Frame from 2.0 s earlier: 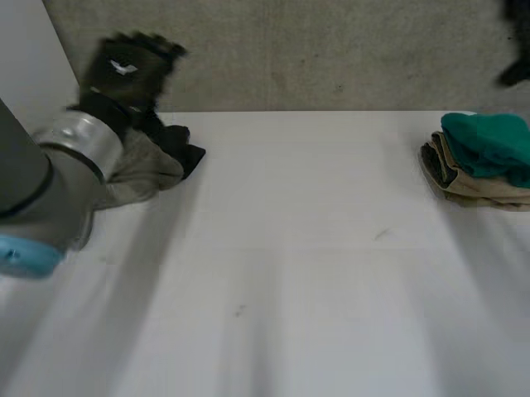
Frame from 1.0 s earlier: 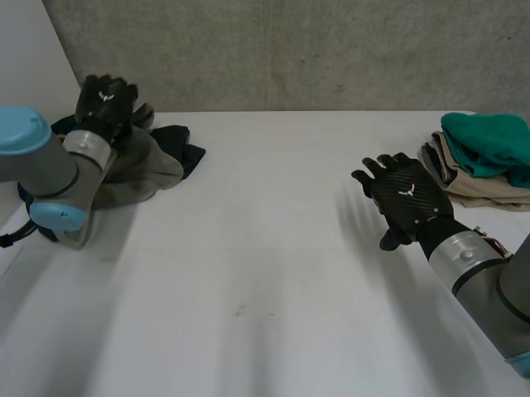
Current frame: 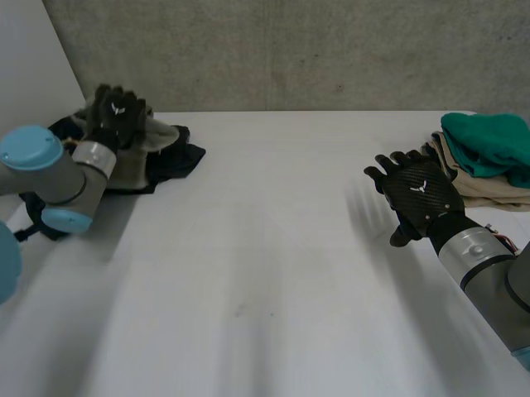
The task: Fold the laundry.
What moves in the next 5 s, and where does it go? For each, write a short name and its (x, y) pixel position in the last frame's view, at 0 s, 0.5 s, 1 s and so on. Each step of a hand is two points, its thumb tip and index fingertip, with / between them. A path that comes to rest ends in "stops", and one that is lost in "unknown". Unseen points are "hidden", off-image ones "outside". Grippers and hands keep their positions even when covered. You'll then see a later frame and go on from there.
grey towel: (126, 142) (258, 246) (261, 251) (261, 251) (305, 207) (325, 209) (336, 207) (330, 210) (315, 215) (282, 215) (265, 213)
left robot hand: (141, 139)/(145, 103) (311, 256)/(342, 165) (223, 238)/(243, 162) (227, 251)/(235, 207) (167, 109)/(175, 58) (238, 208)/(261, 139) (268, 204)/(287, 161) (267, 227)/(289, 185) (244, 269)/(272, 211) (232, 178)/(250, 120) (236, 161)/(253, 93)
right robot hand: (394, 242)/(366, 170) (413, 230)/(390, 156) (402, 285)/(369, 213) (361, 287)/(338, 240) (386, 136)/(369, 87) (389, 136)/(367, 83) (395, 131)/(374, 77) (370, 136)/(348, 80) (323, 150)/(301, 89) (398, 244)/(388, 175) (333, 288)/(338, 234)

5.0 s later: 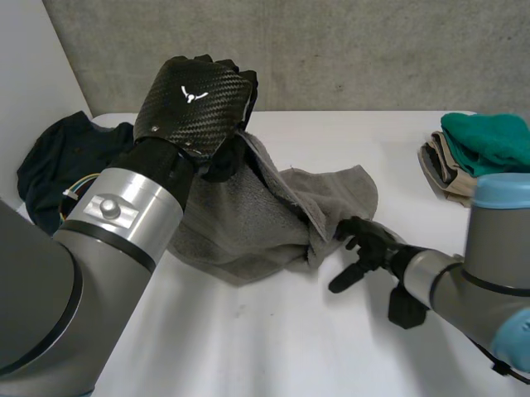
grey towel: (265, 213) (282, 224) (298, 236) (292, 227) (286, 218) (286, 225) (286, 227) (289, 227) (293, 234) (303, 261) (306, 250)
left robot hand: (236, 161)/(253, 93) (222, 194)/(237, 136) (207, 227)/(220, 180) (201, 265)/(219, 218) (195, 304)/(218, 255) (198, 242)/(231, 182) (212, 229)/(239, 197) (185, 228)/(208, 196) (152, 235)/(173, 196) (135, 277)/(163, 235) (156, 235)/(171, 198)
right robot hand: (333, 288)/(338, 234) (372, 252)/(361, 208) (412, 217)/(384, 182) (400, 242)/(375, 207) (388, 268)/(366, 232) (406, 271)/(382, 230) (410, 275)/(385, 234) (419, 277)/(393, 237) (434, 279)/(407, 240) (461, 285)/(436, 255) (447, 234)/(431, 209)

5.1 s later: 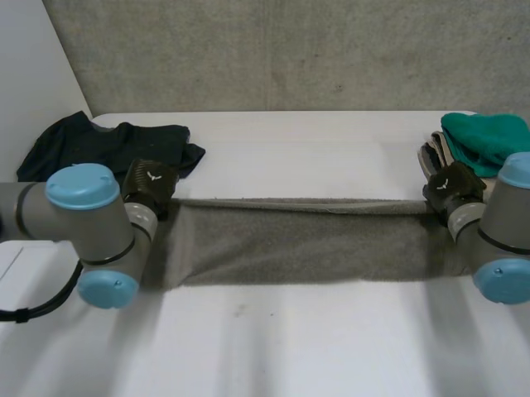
grey towel: (306, 242) (311, 240) (311, 240) (375, 249) (396, 255) (364, 257) (356, 257) (355, 257) (353, 258) (352, 258) (344, 259)
left robot hand: (166, 215)/(176, 180) (171, 210)/(189, 147) (176, 277)/(205, 209) (168, 281)/(198, 211) (161, 280)/(192, 208) (175, 264)/(208, 190) (286, 265)/(325, 191) (273, 249)/(293, 185) (264, 257)/(281, 191) (264, 271)/(285, 202) (257, 277)/(279, 204)
right robot hand: (439, 217)/(426, 192) (455, 187)/(436, 136) (473, 277)/(445, 218) outside (458, 192)/(439, 151) (316, 257)/(289, 215) (383, 280)/(358, 216) (413, 296)/(388, 239) (422, 294)/(396, 243) (431, 286)/(405, 240) (413, 281)/(386, 238)

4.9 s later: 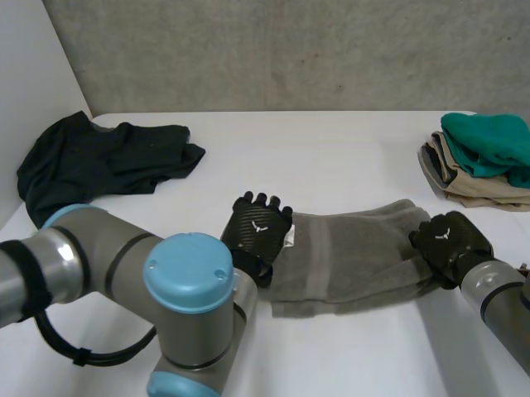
grey towel: (350, 259) (321, 260) (313, 261) (305, 264) (302, 264) (300, 264) (298, 263) (293, 241) (308, 197) (393, 109) (431, 119)
left robot hand: (265, 283)/(288, 211) (227, 255)/(243, 176) (286, 236)/(308, 155) (269, 285)/(289, 217) (269, 276)/(298, 203) (274, 253)/(314, 170) (278, 229)/(330, 136) (277, 230)/(329, 138) (276, 230)/(328, 137) (274, 226)/(325, 133) (273, 224)/(324, 129)
right robot hand: (439, 280)/(412, 238) (311, 284)/(285, 235) (366, 233)/(350, 151) (347, 274)/(321, 211) (337, 293)/(307, 229) (329, 305)/(297, 236) (321, 317)/(287, 244) (312, 280)/(287, 227) (327, 224)/(305, 181) (402, 112)/(386, 66) outside

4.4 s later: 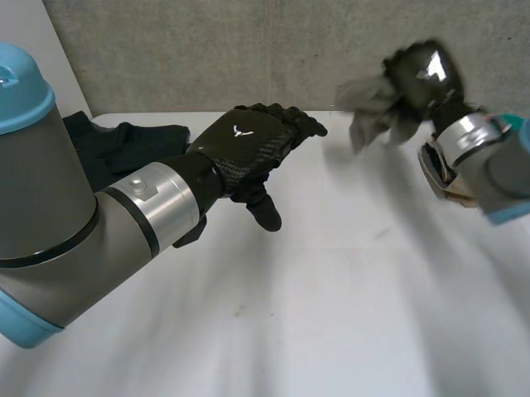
grey towel: (385, 108) (424, 117) (462, 126) (493, 133) stops
dark shorts: (99, 165) (99, 165) (99, 165) (99, 165) (99, 165) (119, 183) (212, 268) (230, 285) (225, 284) stops
left robot hand: (274, 227)/(325, 133) (273, 224)/(325, 130) (272, 222)/(324, 127) (240, 210)/(285, 122) (81, 161)/(97, 113) (116, 196)/(129, 157) (259, 284)/(289, 207) (185, 277)/(214, 210) (141, 265)/(156, 219) (130, 260)/(143, 219) (122, 257)/(137, 217)
right robot hand: (402, 112)/(386, 66) outside outside outside (360, 246)/(325, 172) (378, 264)/(343, 193) (395, 247)/(366, 173) (377, 264)/(342, 191) (370, 278)/(333, 206) (375, 275)/(340, 203) (382, 268)/(350, 195)

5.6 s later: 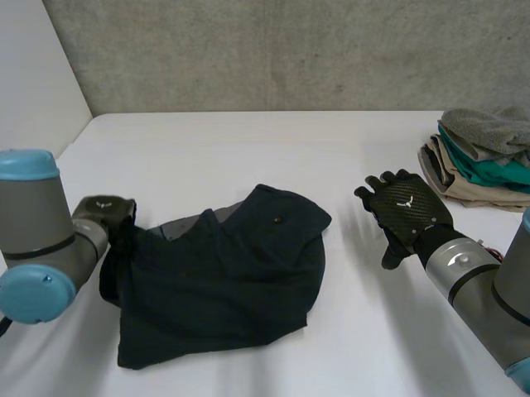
dark shorts: (215, 277) (238, 149) (265, 248) (264, 246) (260, 236) (258, 232) (258, 232) (262, 204) (278, 69) (287, 169) (299, 262)
left robot hand: (123, 250)/(133, 217) (234, 62)/(240, 8) (331, 281)/(348, 181) (237, 190)/(271, 129) (238, 194)/(264, 155) (237, 194)/(259, 165) (235, 192)/(255, 166) (234, 190)/(253, 167) outside (182, 258)/(206, 211) (190, 311)/(214, 267)
right robot hand: (387, 265)/(356, 192) (401, 253)/(375, 179) (425, 237)/(404, 164) (374, 285)/(366, 206) (349, 288)/(348, 221) (337, 285)/(339, 226) (334, 278)/(335, 222) (331, 273)/(333, 220) outside (364, 246)/(340, 208) (404, 311)/(379, 273)

